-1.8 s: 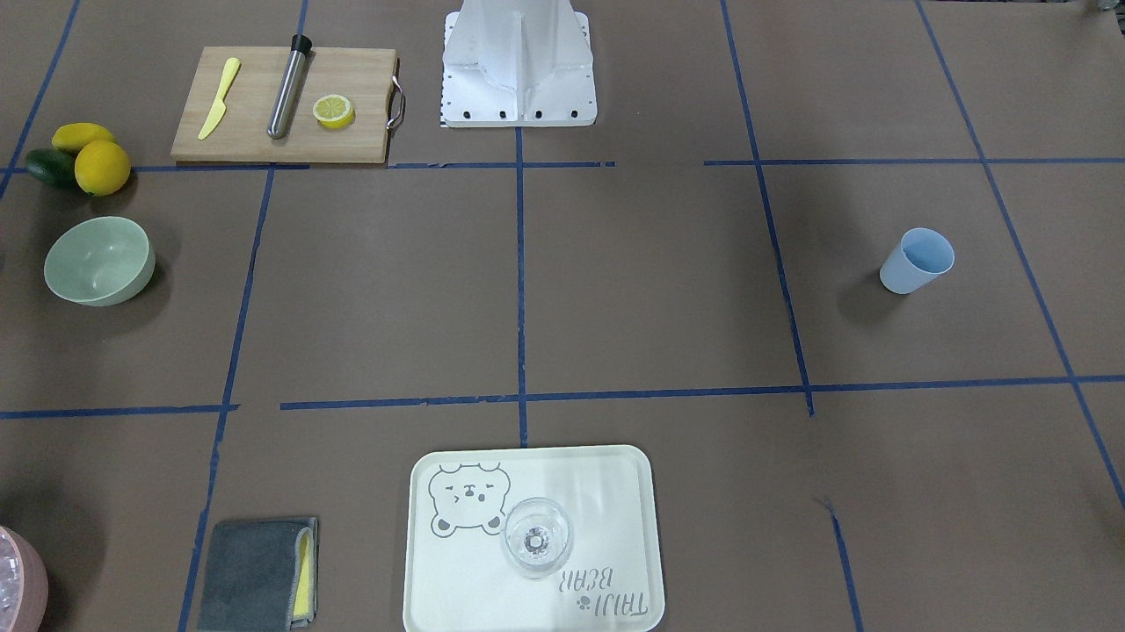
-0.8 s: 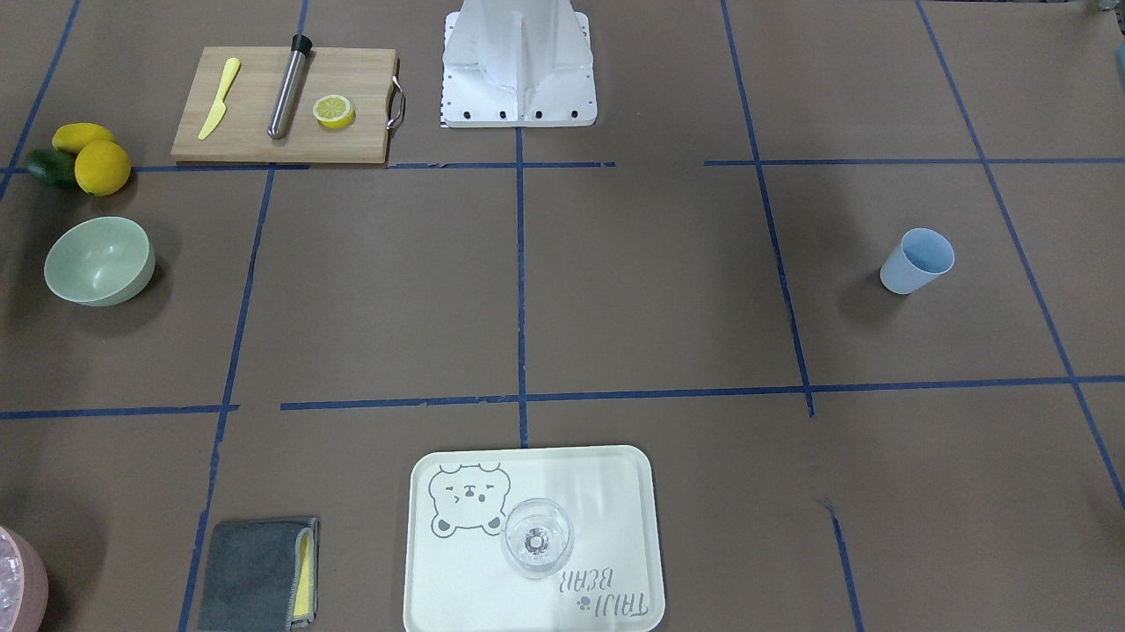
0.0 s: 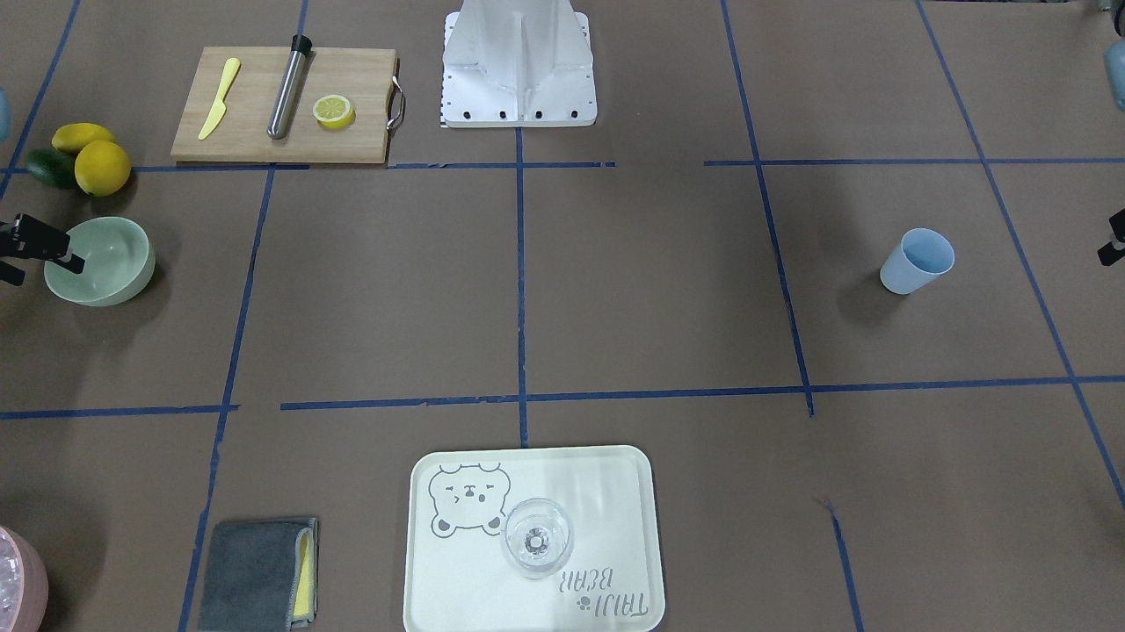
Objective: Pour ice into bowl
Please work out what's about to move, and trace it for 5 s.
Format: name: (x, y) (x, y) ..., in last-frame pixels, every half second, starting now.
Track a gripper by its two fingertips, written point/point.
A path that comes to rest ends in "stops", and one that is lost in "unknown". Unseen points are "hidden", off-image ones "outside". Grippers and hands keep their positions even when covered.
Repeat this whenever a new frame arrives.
pale green bowl: (100, 262) (110, 259) (123, 256) (280, 261) (437, 265) (595, 270) (621, 270) stops
robot's left gripper: outside/(1103, 260) outside/(1103, 259) outside/(1104, 259) outside/(1103, 257) outside/(1094, 249) (1101, 265)/(1028, 245) (1079, 248)/(1010, 221) (1028, 241)/(966, 228) (975, 227)/(921, 225) (961, 226)/(905, 226) (952, 231)/(896, 231)
robot's right gripper: (76, 270)/(21, 282) (95, 263)/(50, 270) (92, 268)/(87, 269) (236, 273)/(232, 273) (441, 258)/(438, 258) (566, 268)/(563, 268) (588, 267)/(585, 266) (607, 270)/(568, 265) (585, 279)/(533, 271) (571, 282)/(519, 273) (561, 276)/(509, 268)

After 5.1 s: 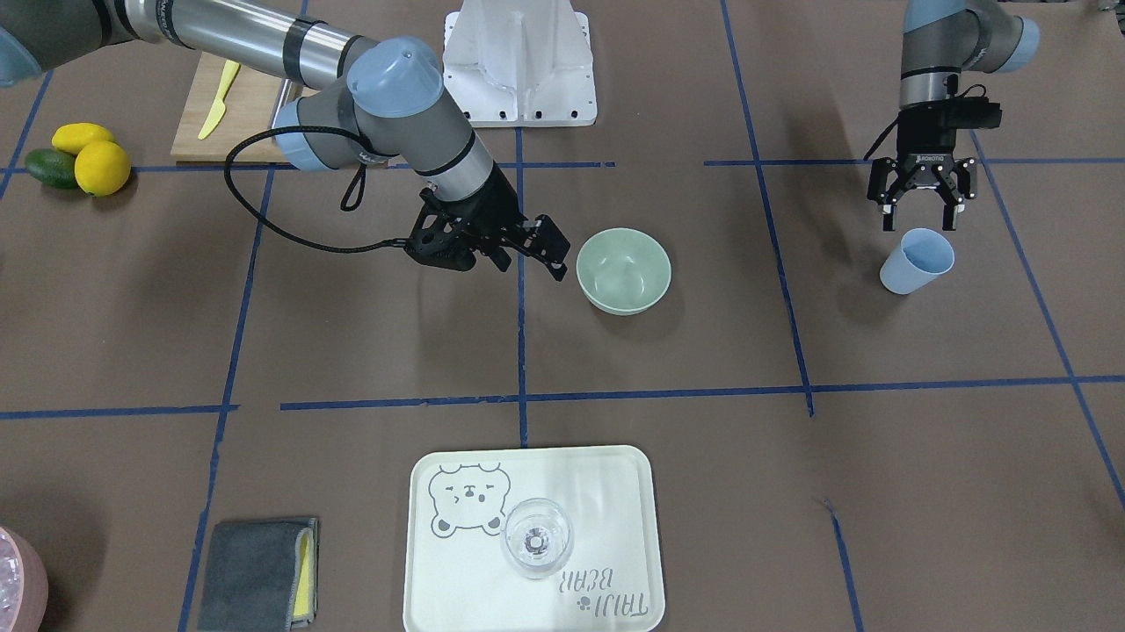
light blue cup: (916, 260) (916, 260) (916, 260) (915, 262) (913, 266) (910, 271) (888, 272) (827, 268) (767, 263) (718, 259) (706, 257)
robot's left gripper: (947, 232)/(890, 233) (954, 245)/(897, 248) (947, 257)/(890, 262) (942, 262)/(885, 268) (957, 270)/(901, 277) (955, 282)/(912, 288) (909, 291)/(860, 290) (858, 273)/(805, 270) (803, 259)/(755, 262) (728, 277)/(698, 281) (697, 269)/(690, 279)
robot's right gripper: (559, 276)/(508, 268) (554, 272)/(503, 264) (555, 268)/(504, 261) (557, 267)/(506, 260) (557, 267)/(505, 260) (557, 265)/(506, 259) (529, 265)/(478, 260) (432, 264)/(385, 258) (363, 273)/(318, 265) (336, 279)/(294, 268) (320, 289)/(278, 275)

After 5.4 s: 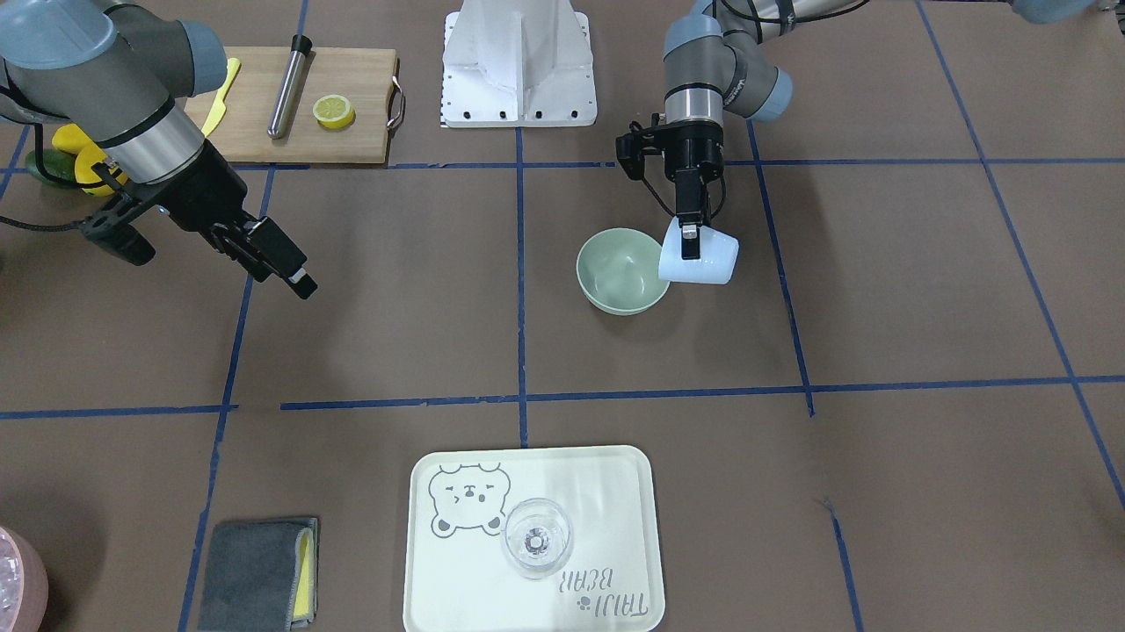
light blue cup: (698, 255) (701, 236) (705, 217) (708, 210) (712, 217) (733, 225) (825, 237) (882, 239) (917, 242) stops
robot's left gripper: (691, 261)/(700, 273) (680, 239)/(700, 254) (683, 226)/(705, 242) (706, 206)/(708, 230) (699, 219)/(675, 234) (747, 240)/(706, 242) (841, 255)/(795, 252) (909, 252)/(865, 251) (940, 256)/(897, 259) (938, 262)/(895, 264) (932, 264)/(890, 266)
robot's right gripper: (309, 295)/(268, 279) (304, 304)/(264, 287) (301, 310)/(261, 292) (296, 314)/(254, 297) (286, 317)/(242, 303) (287, 316)/(242, 303) (288, 313)/(243, 300) (289, 310)/(244, 298) stops

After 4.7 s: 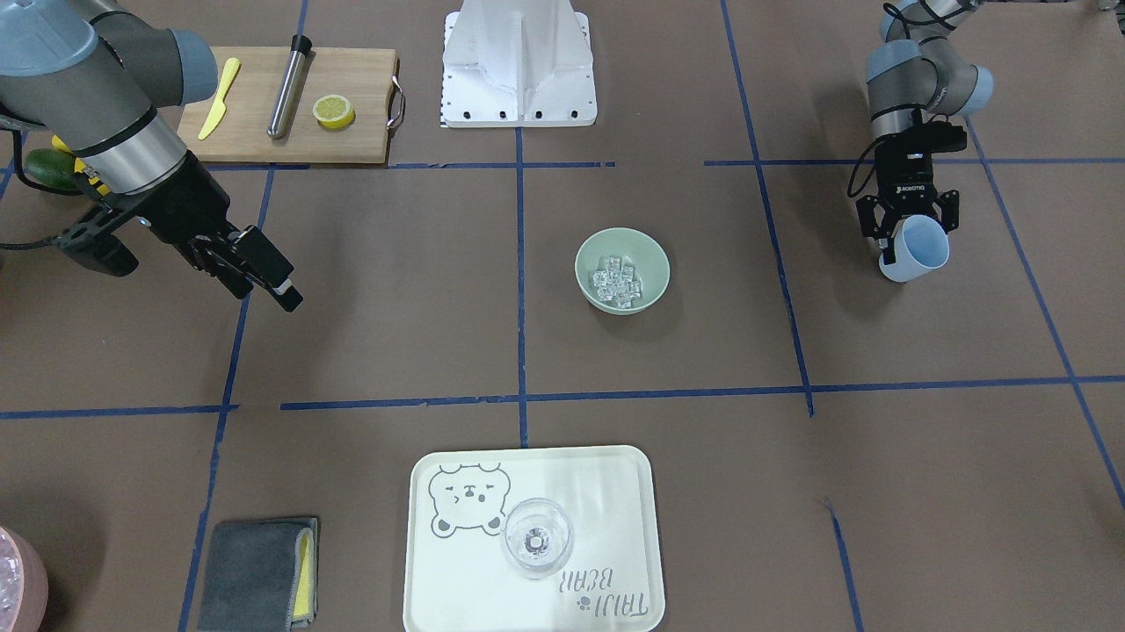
pale green bowl: (624, 270) (624, 270) (624, 270) (624, 270) (624, 270) (624, 270) (624, 270) (624, 270) (623, 270) (606, 272) (519, 271)
clear ice cubes: (617, 283) (617, 283) (617, 283) (617, 283) (617, 283) (617, 283) (617, 283) (617, 283) (616, 283) (605, 286) (524, 286)
robot's left gripper: (935, 262)/(893, 265) (931, 264)/(889, 266) (930, 259)/(873, 261) (934, 248)/(875, 247) (937, 226)/(879, 218) (966, 224)/(910, 206) (1067, 233)/(1001, 212) (1120, 253)/(1047, 228) outside/(1052, 235) outside/(1054, 241) outside/(1091, 254)
robot's right gripper: (295, 307)/(250, 296) (297, 305)/(251, 294) (300, 298)/(254, 289) (300, 297)/(254, 287) (306, 286)/(259, 276) (390, 259)/(337, 248) (521, 247)/(467, 237) (611, 266)/(556, 255) (608, 274)/(557, 263) (587, 274)/(576, 272) (507, 272)/(504, 272)

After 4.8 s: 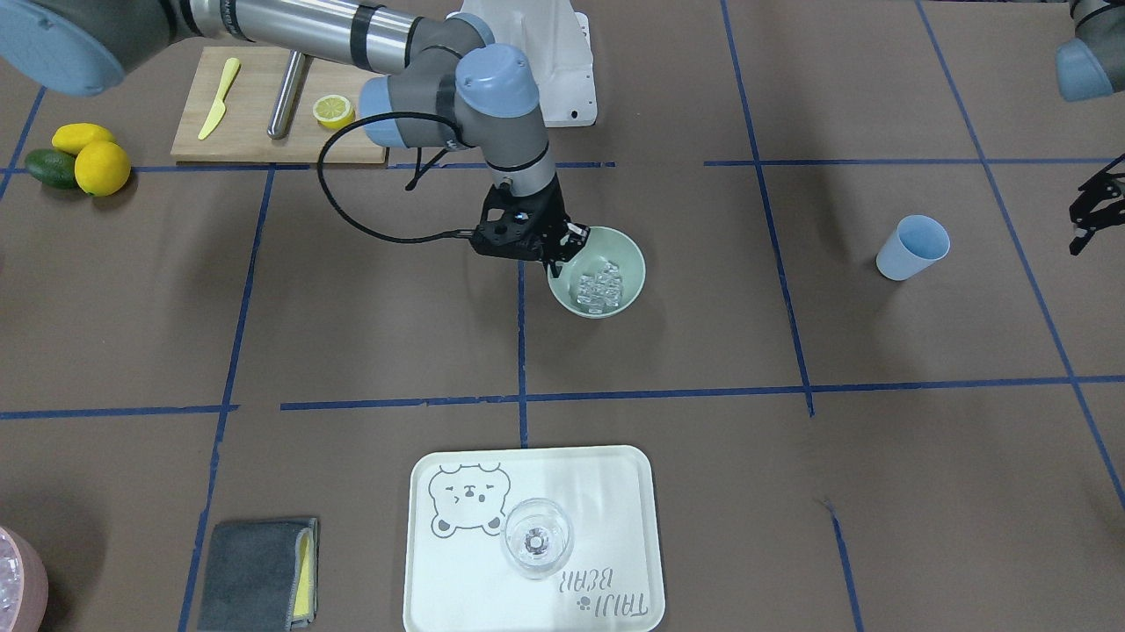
pale green bowl: (596, 272) (400, 269) (208, 265) (158, 268) (126, 269) (132, 265) stops
clear ice cubes: (598, 288) (411, 283) (227, 277) (179, 278) (147, 278) stops
robot's left gripper: outside/(1071, 250) outside/(1100, 253) outside/(1077, 240) outside/(1073, 239) outside/(1072, 239) outside/(1072, 239) outside/(1083, 244) outside outside outside outside
robot's right gripper: (559, 272)/(556, 272) (388, 274)/(385, 274) (174, 271)/(171, 271) (92, 279)/(90, 279) (96, 276)/(93, 276) (103, 270)/(73, 271) (1, 281)/outside outside outside outside outside

